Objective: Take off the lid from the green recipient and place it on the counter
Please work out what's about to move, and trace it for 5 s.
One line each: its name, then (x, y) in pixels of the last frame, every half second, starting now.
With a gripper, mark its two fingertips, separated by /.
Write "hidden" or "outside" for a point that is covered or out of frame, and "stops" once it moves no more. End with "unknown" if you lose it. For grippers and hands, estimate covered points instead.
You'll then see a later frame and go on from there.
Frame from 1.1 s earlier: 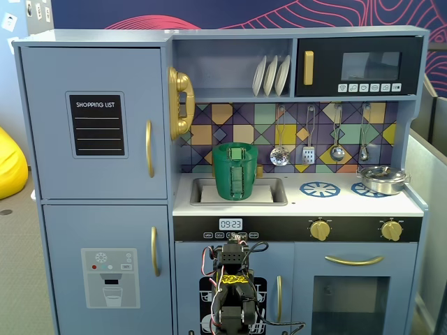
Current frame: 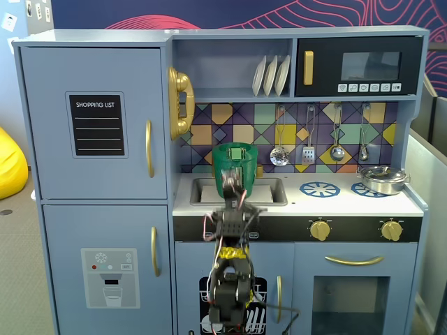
green lid: (235, 151) (235, 151) (235, 151) (235, 151) (236, 151) (245, 144) (263, 147) (293, 170) (322, 193) stops
black robot gripper: (230, 198)/(236, 198) (230, 169)/(243, 169) (231, 159)/(251, 159) (231, 153)/(249, 153) (231, 153)/(244, 153) (236, 147)/(249, 147) (252, 150)/(264, 151) (281, 170)/(292, 173) (309, 191)/(321, 194) (307, 192)/(321, 197) (286, 192)/(300, 196)

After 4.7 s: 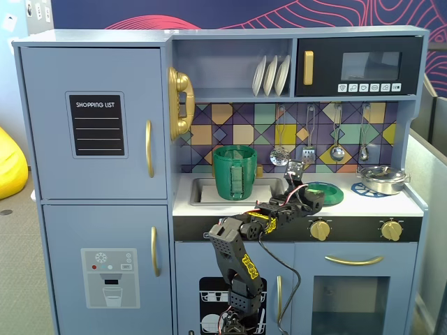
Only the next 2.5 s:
black robot gripper: (307, 192)/(322, 197) (272, 191)/(286, 195) (244, 215)/(252, 217) (234, 247)/(239, 247) (234, 259)/(239, 259) (234, 260)/(238, 260)

